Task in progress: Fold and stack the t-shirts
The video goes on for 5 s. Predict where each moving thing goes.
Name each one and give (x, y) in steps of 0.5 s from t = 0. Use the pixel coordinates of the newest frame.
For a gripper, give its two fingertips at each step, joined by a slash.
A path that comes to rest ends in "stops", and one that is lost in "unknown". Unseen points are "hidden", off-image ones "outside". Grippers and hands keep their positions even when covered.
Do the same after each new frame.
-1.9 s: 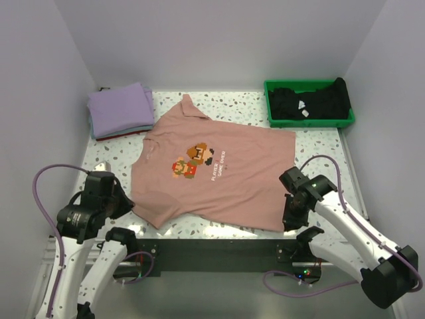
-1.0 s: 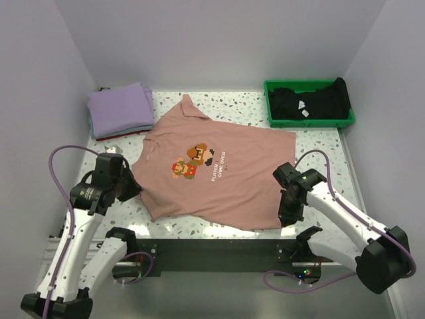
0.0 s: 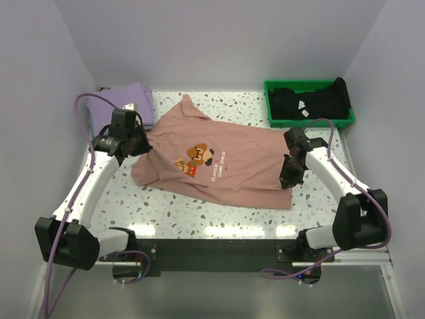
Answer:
robot's left gripper: (150, 147)/(150, 147) (149, 141)/(149, 141) (153, 130)/(153, 130) (157, 126)/(158, 126) (148, 125)/(165, 122) (133, 163)/(150, 158) (128, 172)/(144, 166) (128, 182)/(139, 176) (128, 179)/(134, 176) (128, 174)/(134, 171) (132, 173)/(134, 173)
robot's right gripper: (284, 187)/(284, 187) (289, 180)/(289, 180) (291, 174)/(291, 174) (290, 171)/(290, 172) (284, 167)/(296, 171) (286, 195)/(295, 198) (287, 200)/(292, 202) (288, 200)/(288, 200) stops

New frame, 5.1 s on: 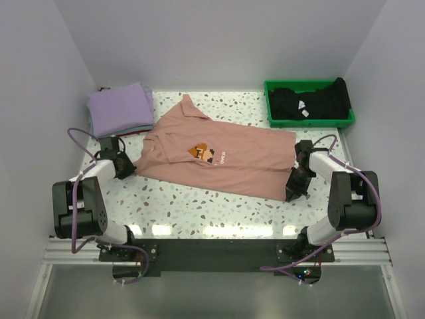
robot's left gripper: (133, 172)/(133, 172) (129, 169)/(130, 169) (127, 174)/(128, 173) (116, 167)/(125, 162) (156, 156)/(164, 154) (167, 163)/(175, 161) (167, 164)/(174, 163) (171, 166)/(173, 166) (184, 148)/(184, 148) (196, 145)/(196, 145) (192, 143)/(205, 143)
robot's right gripper: (288, 200)/(288, 200) (289, 199)/(289, 199) (291, 197)/(292, 198) (290, 194)/(300, 198) (273, 180)/(284, 183) (262, 184)/(272, 187) (262, 185)/(273, 188) stops

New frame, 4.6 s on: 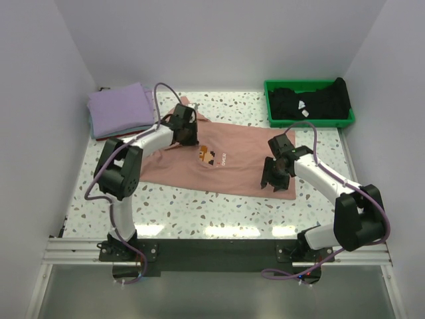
robot's left gripper: (198, 143)/(198, 143) (191, 142)/(204, 142) (185, 148)/(199, 148) (176, 149)/(189, 148) (174, 143)/(188, 143) (175, 136)/(188, 137) (169, 123)/(184, 124) (166, 149)/(180, 149) (170, 149)/(184, 148) (171, 140)/(184, 140) (172, 131)/(185, 130)

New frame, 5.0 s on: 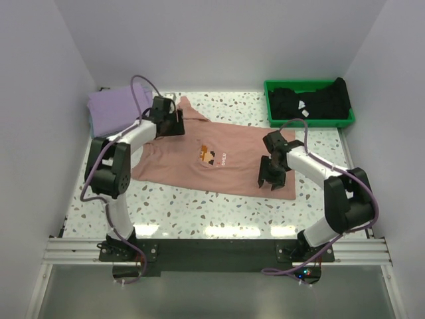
pink printed t-shirt: (211, 154) (211, 154) (211, 156) (211, 163) (212, 172) (212, 173) (212, 178) (212, 186) (212, 188) stops
robot's left gripper: (171, 132)/(184, 131) (157, 153)/(171, 151) (153, 161)/(167, 157) (150, 171)/(164, 166) (146, 182)/(161, 176) (162, 171)/(176, 166) (162, 178)/(175, 173) (158, 191)/(170, 185) (153, 181)/(168, 174) (154, 169)/(170, 163) (152, 174)/(169, 168)
robot's right gripper: (260, 186)/(271, 189) (257, 183)/(268, 185) (258, 184)/(269, 186) (260, 192)/(271, 195) (264, 200)/(276, 203) (258, 189)/(268, 191) (260, 195)/(271, 198) (262, 203)/(272, 206) (265, 182)/(278, 185) (284, 155)/(292, 159) (284, 153)/(291, 156)

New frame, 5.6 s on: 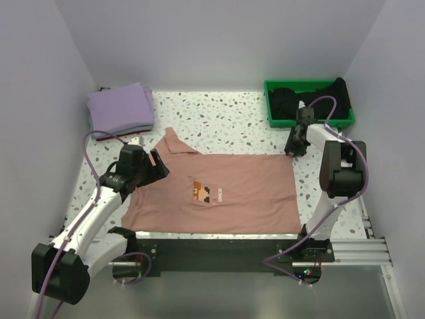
pink printed t-shirt: (211, 190) (211, 190) (211, 190) (211, 190) (211, 190) (211, 190) (211, 180) (211, 173) (211, 174) (211, 180) (211, 183)
robot's left gripper: (152, 177)/(168, 171) (154, 166)/(170, 161) (160, 135)/(173, 132) (162, 128)/(172, 125) (166, 128)/(170, 127) (168, 128)/(168, 128) (170, 109)/(171, 109) (166, 102)/(166, 101) (157, 124)/(157, 124) (147, 141)/(147, 141) (147, 161)/(147, 161)
robot's right gripper: (287, 154)/(293, 156) (289, 155)/(289, 155) (289, 155)/(289, 155) (288, 156)/(288, 156) (288, 156)/(288, 156) (287, 158)/(287, 158) (288, 148)/(288, 148) (289, 134)/(289, 134) (291, 146)/(292, 146) (294, 161)/(294, 161) (295, 173)/(295, 173)

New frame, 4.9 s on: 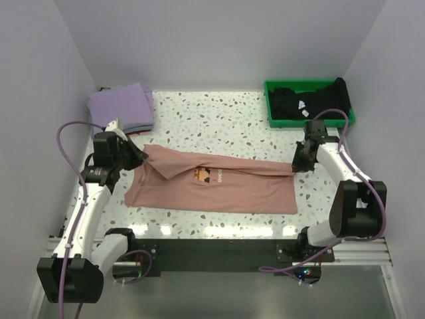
robot's left gripper: (147, 155)/(147, 155) (148, 173)/(148, 173) (149, 174)/(149, 174) (147, 171)/(148, 170) (148, 169)/(148, 169) (148, 169)/(148, 169) (148, 169)/(148, 169) (143, 174)/(143, 174) (154, 186)/(154, 186) (150, 194)/(152, 193) (144, 189)/(159, 181)
robot's right gripper: (294, 171)/(295, 171) (292, 170)/(303, 174) (243, 178)/(253, 178) (173, 190)/(181, 187) (168, 189)/(175, 186) (167, 186)/(173, 183) (171, 184)/(171, 184) (181, 184)/(181, 184) (188, 188)/(188, 188) (191, 192)/(191, 192) (191, 194)/(203, 188)

